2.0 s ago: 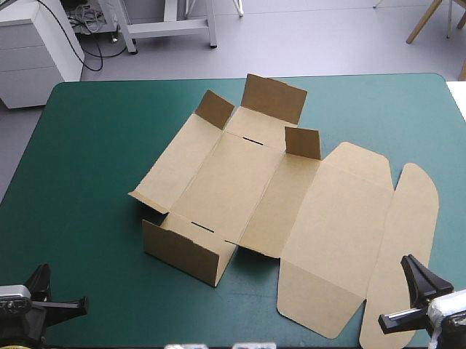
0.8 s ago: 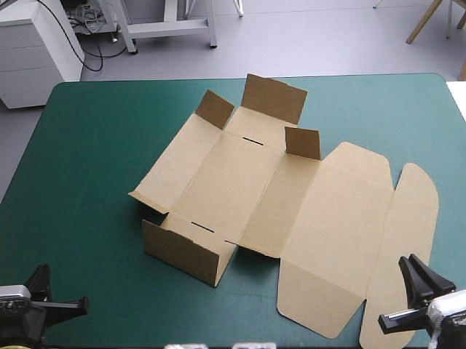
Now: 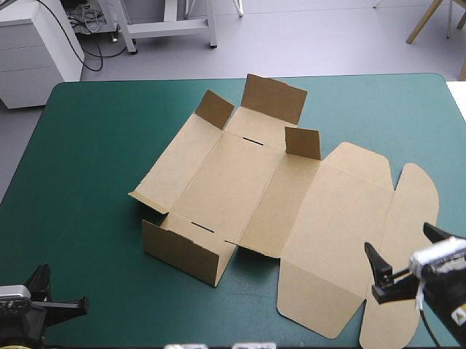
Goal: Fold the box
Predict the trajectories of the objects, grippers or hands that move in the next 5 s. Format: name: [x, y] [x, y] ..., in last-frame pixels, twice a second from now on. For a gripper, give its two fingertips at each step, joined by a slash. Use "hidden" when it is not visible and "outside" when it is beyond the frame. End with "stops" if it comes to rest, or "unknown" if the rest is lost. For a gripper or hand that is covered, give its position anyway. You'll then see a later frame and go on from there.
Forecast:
brown cardboard box: [295, 210] [295, 210] [295, 210] [295, 210] [295, 209] [296, 208] [276, 213] [257, 217] [244, 220] stops
left gripper: [42, 265]/[47, 265] [42, 265]/[47, 265] [42, 265]/[47, 265] [42, 265]/[47, 265] [42, 265]/[47, 265] [42, 265]/[47, 265] [42, 265]/[47, 265] [42, 265]/[47, 265] [42, 265]/[47, 265] [34, 266]/[53, 264] [22, 268]/[64, 262]
right gripper: [367, 244]/[426, 225] [339, 172]/[388, 155] [308, 141]/[336, 120] [297, 136]/[314, 120] [298, 141]/[307, 131] [299, 146]/[301, 143] [278, 150]/[280, 147] [257, 154]/[258, 151] [239, 155]/[241, 141] [247, 149]/[260, 128] [269, 143]/[297, 126]

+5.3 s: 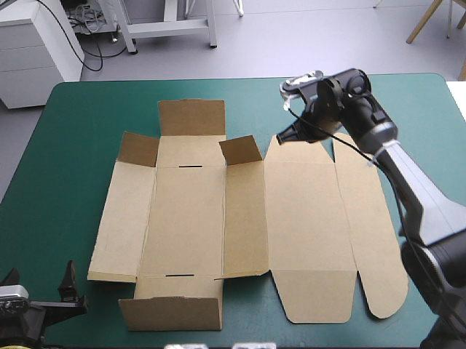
brown cardboard box: [244, 220] [244, 220] [244, 220] [244, 220] [245, 220] [246, 220] [244, 220] [232, 225] [229, 231] [248, 236] [255, 241]
left gripper: [15, 269]/[71, 261] [38, 208]/[84, 205] [78, 195]/[103, 205] [100, 215]/[117, 219] [112, 221]/[132, 220] [123, 224]/[143, 222] [126, 226]/[131, 226] [130, 200]/[134, 202] [163, 153]/[166, 156] [202, 142]/[203, 146] [212, 157]/[212, 160]
right gripper: [282, 139]/[320, 124] [336, 217]/[385, 202] [359, 258]/[416, 240] [368, 273]/[429, 254] [368, 272]/[430, 253] [368, 271]/[430, 252] [368, 271]/[430, 252] [367, 271]/[429, 252] [376, 249]/[422, 237] [381, 238]/[419, 229] [381, 242]/[418, 232]

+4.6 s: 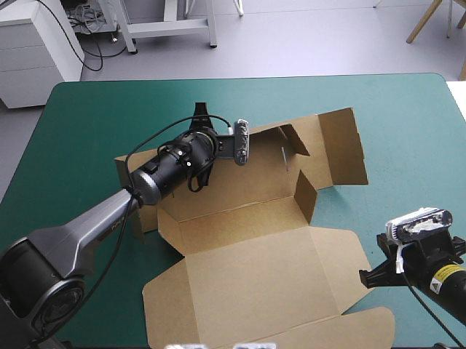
brown cardboard box: [255, 238] [255, 242] [255, 245] [256, 246] [256, 246] [255, 247] [253, 247] [252, 247] [250, 248] stops
left gripper: [210, 144]/[211, 148] [212, 161]/[212, 165] [214, 171]/[214, 175] [216, 175]/[216, 179] stops
right gripper: [381, 238]/[419, 229] [382, 243]/[418, 233] [373, 233]/[413, 223] [345, 205]/[388, 196] [333, 149]/[372, 142] [337, 118]/[370, 113] [338, 140]/[367, 137] [338, 163]/[364, 162] [327, 191]/[345, 188] [300, 204]/[324, 196] [282, 202]/[304, 192]

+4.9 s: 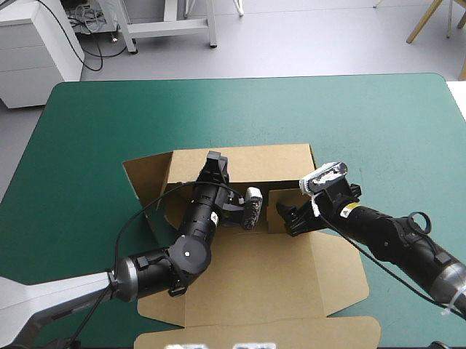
brown cardboard box: [250, 248] [240, 248] [240, 249] [255, 223] [259, 222] [259, 223] [258, 223] [260, 228] [262, 235] [263, 241] [265, 244]
left gripper: [217, 175]/[217, 179] [213, 174]/[213, 177] [220, 155]/[216, 192] [227, 164]/[222, 202] [204, 137]/[205, 177] [115, 110]/[145, 133] [69, 126]/[98, 133] [55, 139]/[75, 148] [50, 147]/[63, 165] [47, 152]/[54, 178] [47, 152]/[54, 179]
right gripper: [278, 206]/[306, 193] [293, 191]/[300, 188] [293, 190]/[300, 188] [304, 150]/[310, 148] [305, 144]/[311, 142] [305, 144]/[311, 142] [305, 144]/[311, 142] [310, 148]/[316, 146] [317, 153]/[323, 152] [320, 157]/[328, 156] [312, 157]/[328, 154]

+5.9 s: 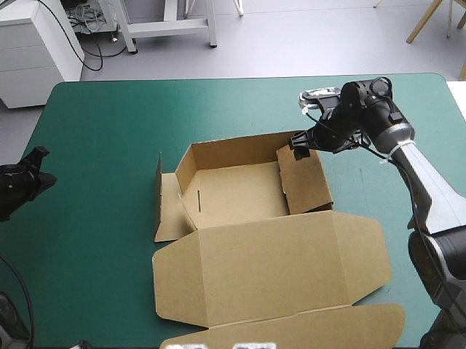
brown cardboard box: [268, 249] [268, 249] [268, 249] [268, 249] [271, 235] [273, 221] [275, 207] [256, 197] [237, 188] [245, 179] [265, 179]
left gripper: [46, 151]/[55, 180] [47, 153]/[55, 182] [47, 153]/[55, 181] [47, 153]/[55, 181] [53, 159]/[61, 185] [59, 164]/[67, 188] [66, 170]/[73, 192] [89, 163]/[95, 177] [113, 156]/[116, 162] [143, 145]/[144, 150] [167, 139]/[171, 146]
right gripper: [298, 156]/[328, 151] [309, 116]/[346, 111] [308, 171]/[339, 164] [294, 181]/[325, 174] [308, 163]/[331, 157] [322, 144]/[337, 141] [335, 126]/[342, 124] [325, 119]/[331, 117] [314, 111]/[320, 109] [309, 103]/[315, 101] [312, 103]/[318, 101]

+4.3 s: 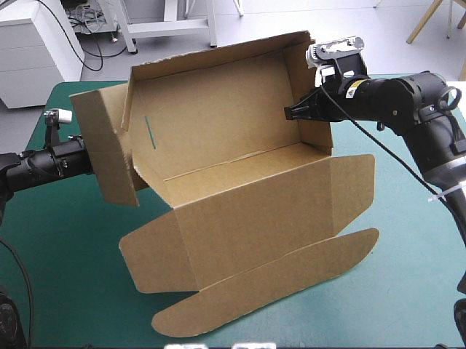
brown cardboard box: [232, 180] [263, 178] [268, 181] [261, 181] [255, 182] [252, 182] [251, 194] [247, 222] [247, 234] [251, 234] [252, 234]
left gripper: [128, 146]/[130, 151] [162, 143]/[164, 149] [173, 133]/[180, 142] [168, 131]/[179, 136] [163, 129]/[178, 131] [166, 125]/[179, 125] [176, 129]/[182, 129] [178, 147]/[184, 147] [181, 154]/[186, 154] [183, 157]/[193, 157] [181, 162]/[205, 165]
right gripper: [307, 103]/[313, 101] [312, 103]/[318, 101] [312, 103]/[318, 102] [308, 104]/[315, 103] [305, 106]/[311, 105] [305, 108]/[312, 108] [305, 121]/[312, 120] [299, 145]/[305, 144] [298, 154]/[304, 153] [300, 153]/[306, 152] [286, 158]/[310, 155]

